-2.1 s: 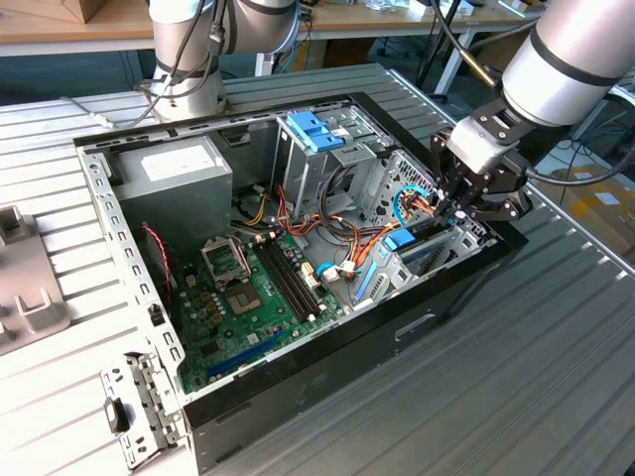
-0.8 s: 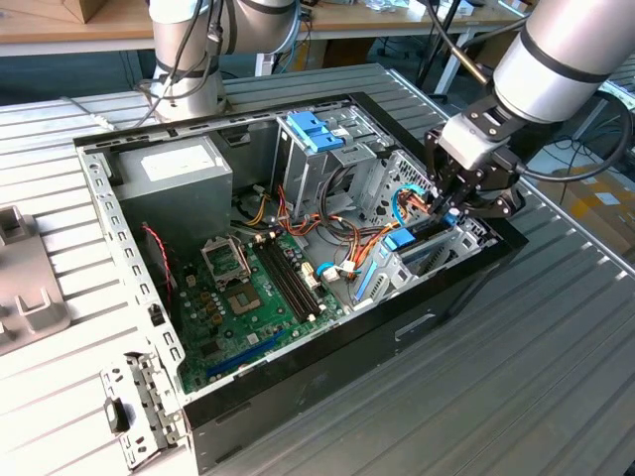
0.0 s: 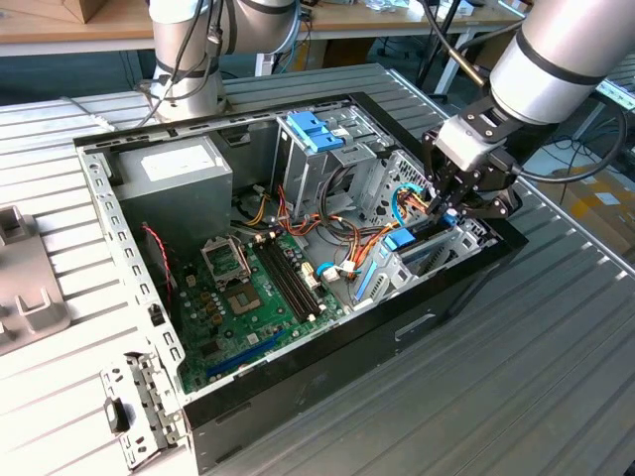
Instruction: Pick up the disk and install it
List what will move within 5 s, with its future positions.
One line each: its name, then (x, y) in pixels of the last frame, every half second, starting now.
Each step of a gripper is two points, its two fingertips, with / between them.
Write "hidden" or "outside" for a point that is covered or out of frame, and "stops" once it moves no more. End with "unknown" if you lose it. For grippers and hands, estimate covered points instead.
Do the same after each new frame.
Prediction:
gripper: (436, 210)/(440, 214) (436, 211)/(440, 215) (434, 213)/(438, 218) (432, 209)/(435, 213) (434, 211)/(434, 212) (433, 214)/(434, 214) (436, 211)/(437, 211) (443, 204)/(443, 205) (451, 195)/(452, 196) (455, 191)/(456, 191) (457, 188)/(457, 189)

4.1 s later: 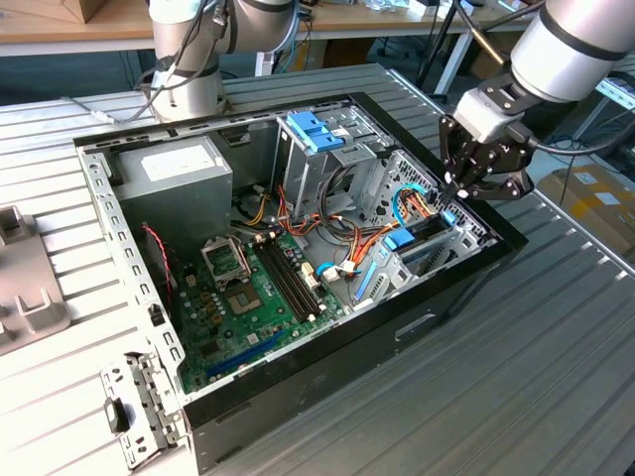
gripper: (452, 194)/(453, 195) (456, 190)/(456, 190) (457, 188)/(457, 189) (457, 188)/(458, 189) (457, 188)/(458, 189) (454, 185)/(461, 192) (449, 179)/(466, 198) (446, 180)/(463, 198) (436, 179)/(453, 199) (431, 181)/(448, 201) (432, 185)/(449, 204)

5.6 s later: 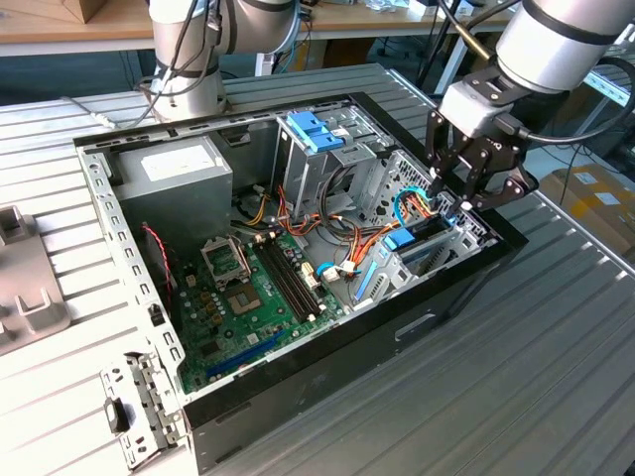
gripper: (437, 193)/(456, 211) (436, 195)/(454, 213) (434, 196)/(453, 215) (436, 198)/(451, 213) (441, 204)/(445, 208) (441, 204)/(445, 208) (437, 206)/(441, 210) (432, 208)/(436, 212) stops

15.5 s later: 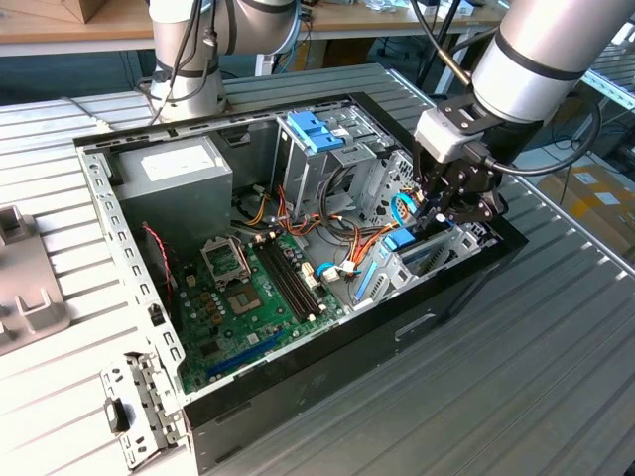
gripper: (426, 215)/(433, 223) (429, 210)/(436, 218) (430, 211)/(431, 212) (429, 214)/(429, 215) (428, 218)/(428, 218) (431, 215)/(432, 216) (437, 209)/(438, 210) (443, 206)/(443, 206) (447, 203)/(447, 203) stops

